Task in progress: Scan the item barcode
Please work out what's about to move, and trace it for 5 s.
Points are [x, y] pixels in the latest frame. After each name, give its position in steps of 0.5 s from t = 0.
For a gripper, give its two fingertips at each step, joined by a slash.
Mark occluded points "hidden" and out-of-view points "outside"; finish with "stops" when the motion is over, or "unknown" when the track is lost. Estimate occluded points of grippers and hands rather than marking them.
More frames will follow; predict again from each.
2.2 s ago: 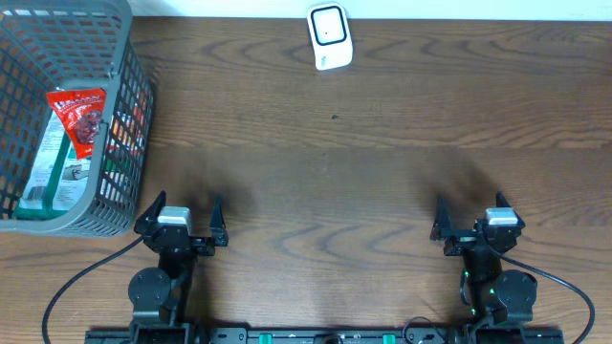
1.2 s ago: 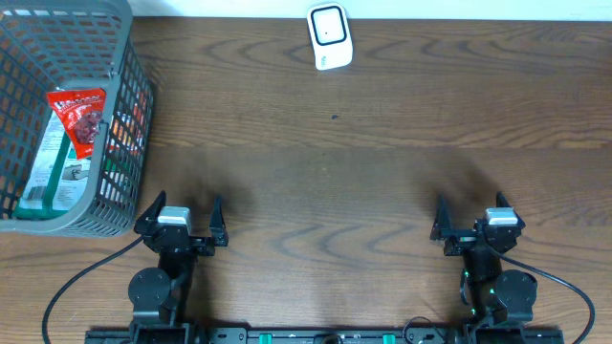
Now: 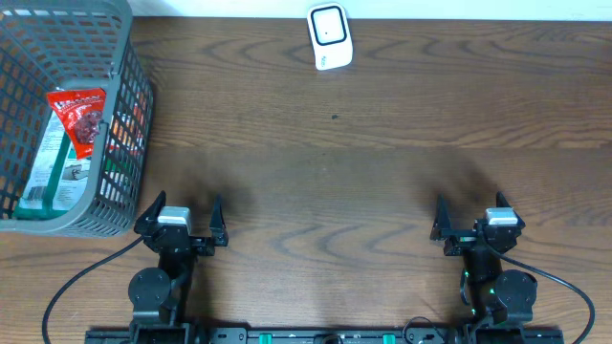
robot's left gripper: [166, 193]/[217, 196] [166, 193]/[217, 196] [166, 193]/[217, 196] [166, 193]/[216, 196] [189, 207]/[236, 215] [146, 153]/[211, 166] [104, 80]/[165, 72] outside/[48, 101] [45, 171]/[91, 144] [72, 191]/[115, 164] [86, 193]/[118, 172]

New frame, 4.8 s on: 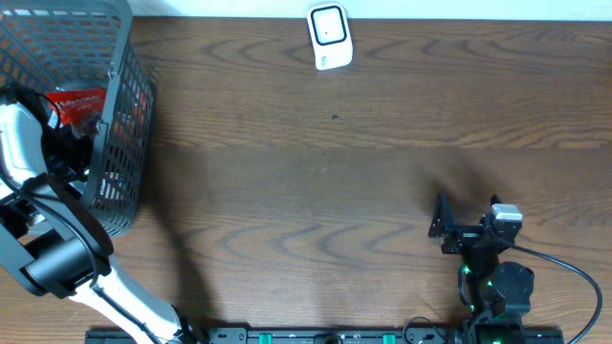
small jar with green lid: [115, 178] [115, 178] [115, 178] [112, 179] [109, 180] hidden [46, 81] [182, 110] [289, 142] [316, 165] [342, 187]
robot's left gripper: [83, 196]/[119, 173] [90, 198]/[122, 176] [94, 202]/[127, 179] [96, 199]/[123, 181] [99, 202]/[124, 184] [49, 160]/[78, 139] outside [185, 114]/[223, 107] [318, 166]/[348, 172] [330, 185]/[359, 190] [326, 187]/[357, 193]

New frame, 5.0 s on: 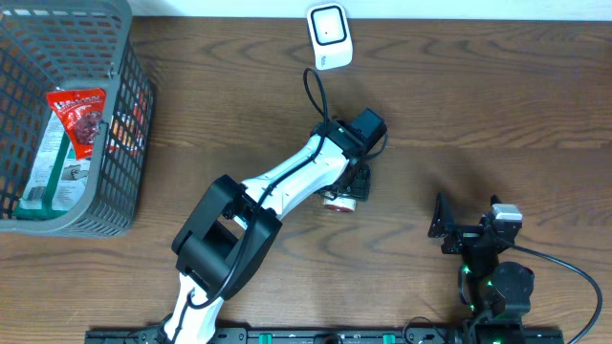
red snack pouch: [82, 120] [82, 120] [82, 120] [82, 120] [82, 120] [82, 120] [83, 120] [83, 119] [63, 86] [38, 46] [212, 124]
robot's left gripper: [326, 187]/[357, 193] [318, 189]/[359, 197] [323, 171]/[367, 179] [182, 59]/[242, 49] outside/[37, 71] [50, 131]/[93, 106] [59, 140]/[89, 116] [76, 141]/[91, 129] [34, 99]/[37, 96] [19, 64]/[27, 61] [200, 134]/[206, 134]

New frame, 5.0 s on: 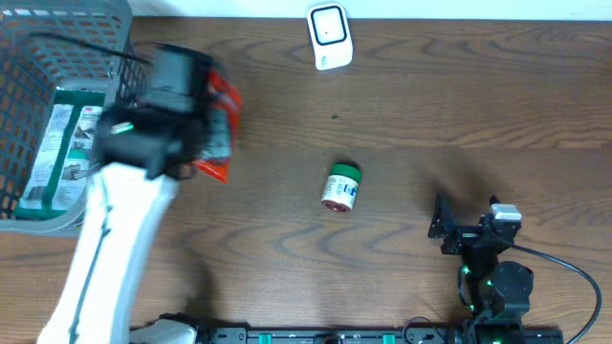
red snack pouch: [212, 124] [264, 151] [269, 164] [274, 177] [275, 180] [276, 180] [289, 182] [305, 184] stops
robot's left gripper: [200, 134]/[206, 134] [240, 161]/[244, 163] [253, 171]/[271, 180] [248, 141]/[263, 142] [229, 146]/[231, 146] [240, 171]/[242, 172] [258, 186]/[262, 186] [273, 191]/[279, 191] [255, 180]/[285, 181] [97, 30]/[149, 15] [28, 106]/[65, 81]

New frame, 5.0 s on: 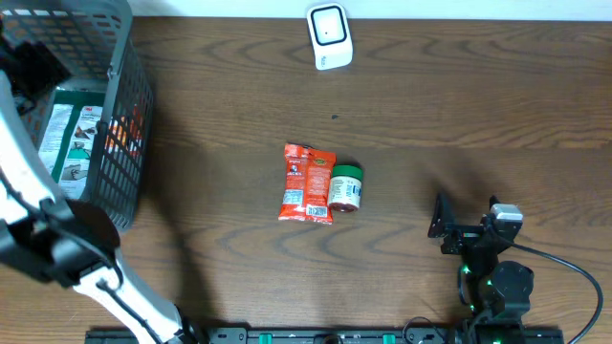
small orange packet: [122, 132] [114, 122] [112, 120] [112, 120] [112, 120] [112, 120] [110, 119] [26, 69] [129, 91] [233, 114] [337, 137]
green and white flat package: [65, 155] [61, 143] stops
robot's left gripper: [28, 106]/[65, 81] [93, 142]/[115, 127] [103, 138]/[114, 131] [44, 81]/[75, 63] [75, 112]/[105, 99] [95, 119]/[114, 112] [105, 116]/[107, 115] [2, 56]/[5, 53] [163, 97]/[166, 96] [319, 135]/[321, 135] [334, 128]/[336, 128]
robot's right gripper: [440, 194]/[488, 198] [440, 195]/[487, 198] [440, 195]/[487, 198] [440, 195]/[487, 198] [439, 196]/[486, 199] [438, 196]/[485, 199] [439, 195]/[486, 199] [439, 195]/[486, 198] [441, 192]/[488, 195] [430, 198]/[477, 196] [387, 192]/[409, 165]

